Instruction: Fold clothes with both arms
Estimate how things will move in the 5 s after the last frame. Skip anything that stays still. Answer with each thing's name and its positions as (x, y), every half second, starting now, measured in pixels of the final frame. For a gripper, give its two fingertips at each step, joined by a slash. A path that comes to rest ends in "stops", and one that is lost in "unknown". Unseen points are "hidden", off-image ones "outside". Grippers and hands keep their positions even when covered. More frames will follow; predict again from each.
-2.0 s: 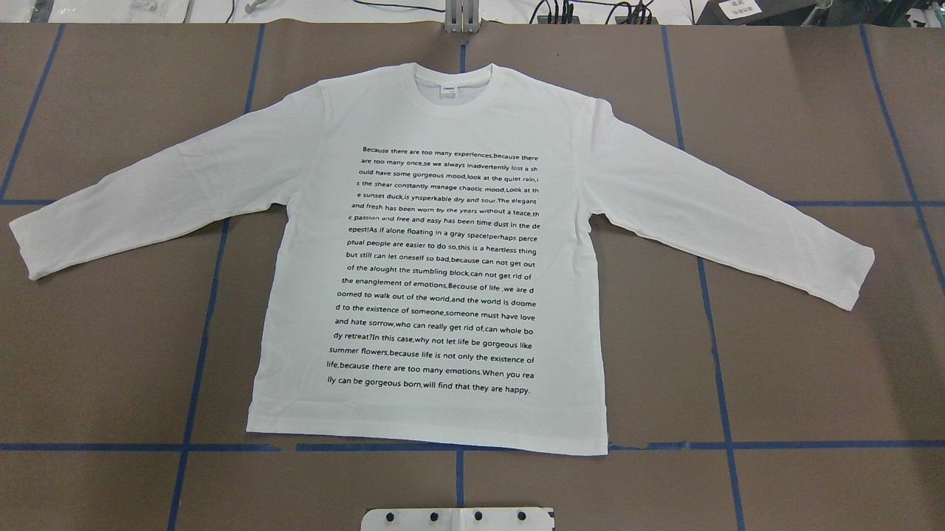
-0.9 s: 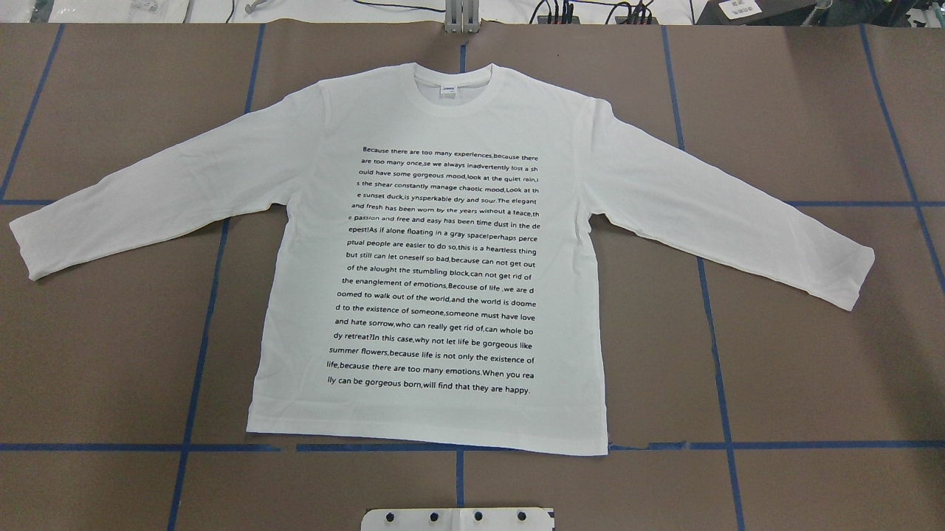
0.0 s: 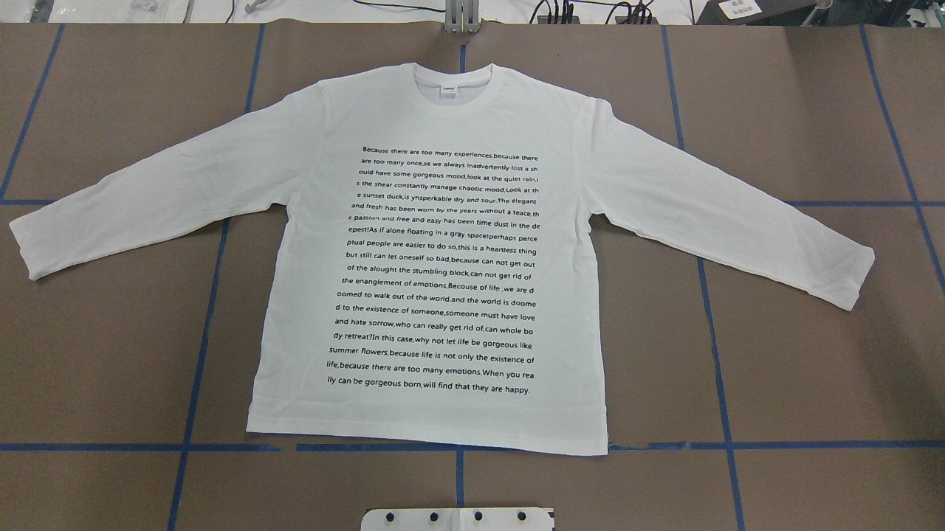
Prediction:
robot's right gripper: outside (871, 222)/(923, 220) (859, 240)/(905, 238) (852, 248)/(897, 246) (842, 248)/(883, 245) (839, 245)/(875, 243) (840, 245)/(875, 244) (842, 248)/(876, 246) (844, 249)/(873, 248) (852, 247)/(855, 247) (853, 220)/(854, 220)

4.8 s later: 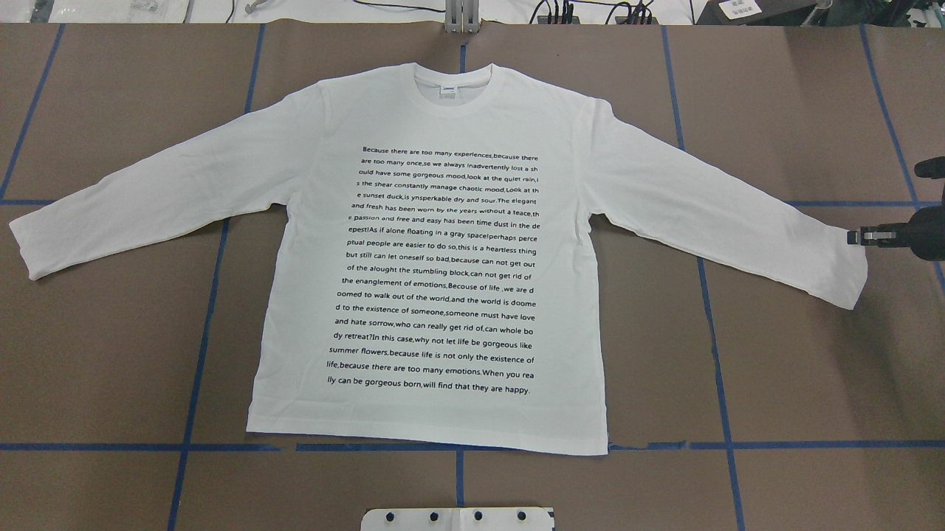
white long-sleeve printed shirt: (439, 248) (442, 245) (431, 241) (406, 247) (400, 249) stops
robot's right gripper: (850, 236)/(851, 236) (844, 178)/(846, 178) (745, 85)/(747, 86) (580, 38)/(581, 38) (395, 55)/(396, 56) (337, 136)/(338, 137) (332, 146)/(343, 151) (301, 128)/(351, 152) (339, 108)/(399, 134) (523, 106)/(590, 117) (731, 151)/(798, 143)

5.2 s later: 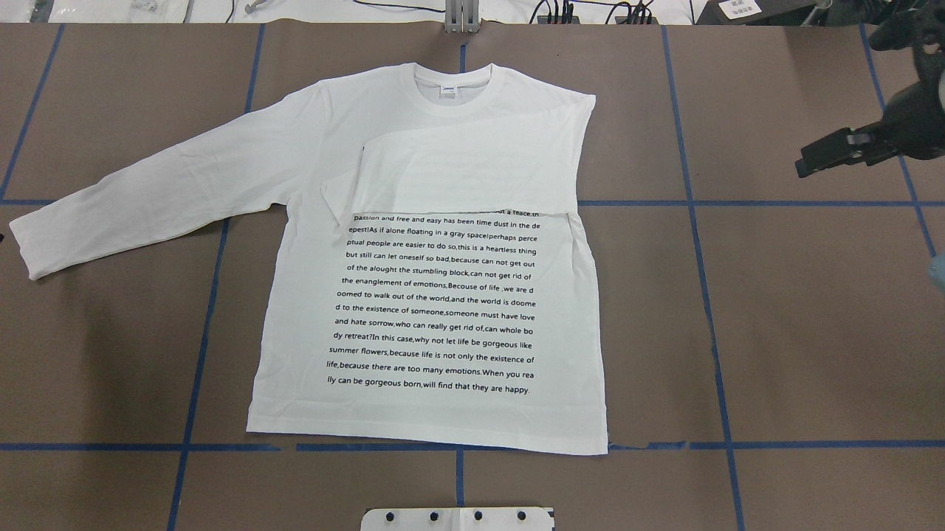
white long-sleeve printed shirt: (397, 252) (397, 252) (397, 252) (397, 252) (397, 252) (397, 252) (399, 252) (406, 251) (416, 252) (427, 255) (436, 264)
robot's left gripper: outside/(1, 242) outside/(32, 267) (11, 246)/(43, 281) (24, 254)/(49, 282) (31, 261)/(47, 279) (33, 263)/(47, 279) (51, 254)/(52, 255) (66, 178)/(67, 179) (123, 76)/(124, 76) (282, 56)/(283, 56) (441, 126)/(442, 126)
robot's right gripper: (802, 173)/(865, 161) (859, 201)/(918, 189) (863, 203)/(923, 192) (864, 204)/(924, 192) (865, 204)/(924, 193) (865, 204)/(924, 192) (864, 204)/(924, 192) (865, 203)/(924, 192) stops

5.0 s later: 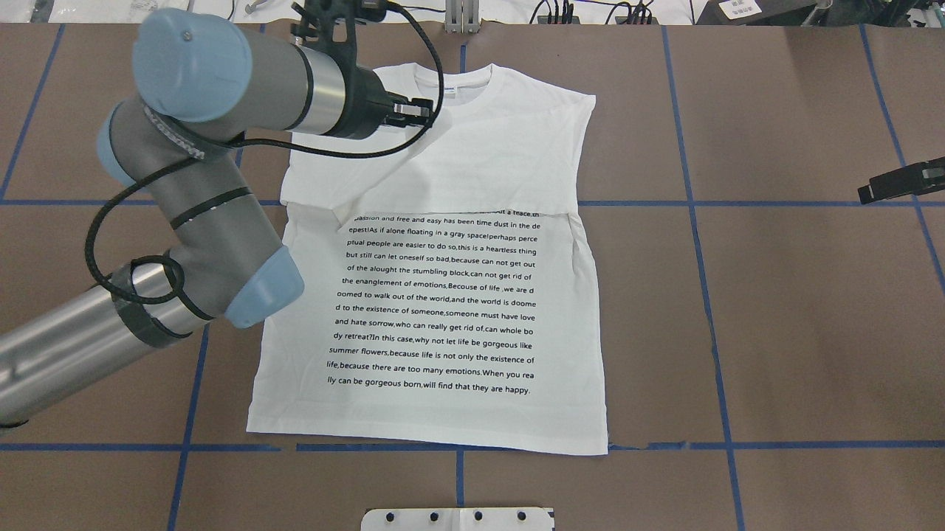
robot's left gripper: (432, 120)/(433, 121) (498, 196)/(499, 197) (510, 247)/(534, 254) (437, 220)/(491, 243) (298, 147)/(343, 186) (199, 115)/(233, 164) (191, 115)/(224, 164) stops
robot's right gripper: (862, 196)/(922, 185) (863, 196)/(923, 185) (859, 192)/(920, 182) (778, 164)/(838, 161) (626, 184)/(690, 186) (526, 192)/(585, 198) (482, 197)/(533, 206) (480, 211)/(528, 221) (486, 217)/(534, 227) (515, 235)/(563, 239) (561, 242)/(611, 238)

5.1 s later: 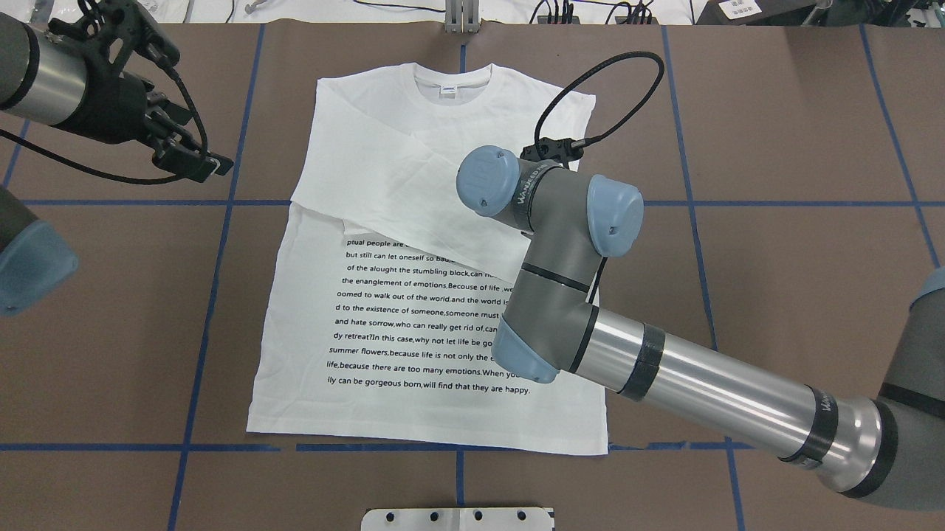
robot's left gripper: (193, 120)/(229, 166) (196, 127)/(239, 165) (228, 191)/(282, 210) (258, 290)/(312, 295) (256, 362)/(308, 363) (238, 392)/(291, 395) (243, 415)/(295, 420) (250, 418)/(290, 422) (263, 418)/(282, 420) (280, 417)/(282, 417) (295, 414)/(297, 414)
robot's right gripper: (565, 237)/(616, 231) (562, 221)/(621, 217) (542, 268)/(609, 280) (534, 347)/(600, 367) (562, 387)/(623, 404) (569, 397)/(629, 412) (570, 399)/(630, 414) (571, 400)/(630, 414) (571, 400)/(630, 414) (571, 401)/(629, 415) (573, 414)/(624, 429)

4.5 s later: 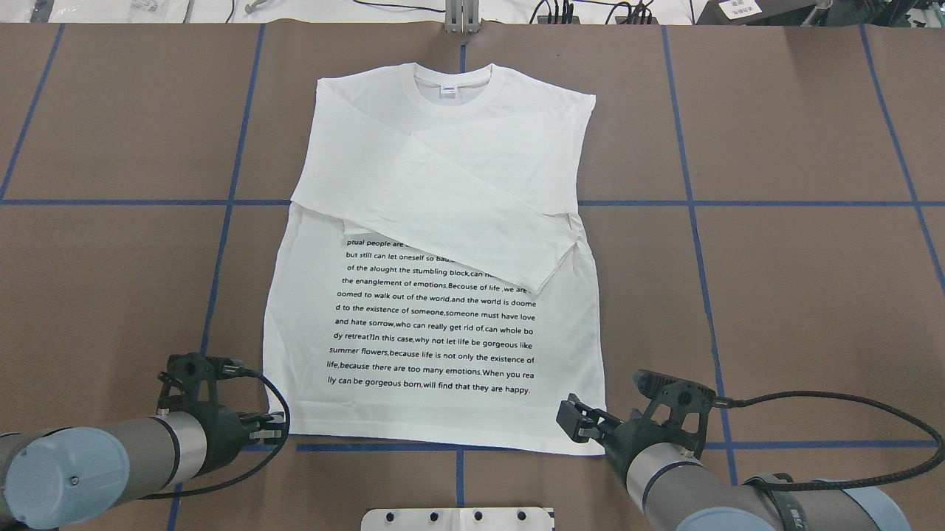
white long-sleeve printed shirt: (439, 265) (440, 265) (442, 264) (443, 264) (443, 264) (443, 264) (443, 264) (443, 264) (444, 267) (446, 271) (458, 321)
robot's left gripper: (281, 417)/(283, 417) (296, 414)/(298, 414) (299, 413)/(301, 413) (299, 413)/(301, 413) (299, 413)/(301, 413) (300, 413)/(301, 413) (300, 413)/(301, 413) (300, 412)/(301, 412) (301, 412)/(302, 412) (298, 421)/(299, 421) (258, 437)/(260, 437)
robot's right gripper: (571, 401)/(629, 415) (573, 416)/(624, 430) (578, 435)/(622, 445) (580, 440)/(621, 446) (581, 441)/(618, 447) (584, 441)/(618, 446) (583, 441)/(615, 446) (583, 439)/(610, 443) (594, 437)/(597, 438) (608, 432)/(610, 433) (682, 427)/(685, 428)

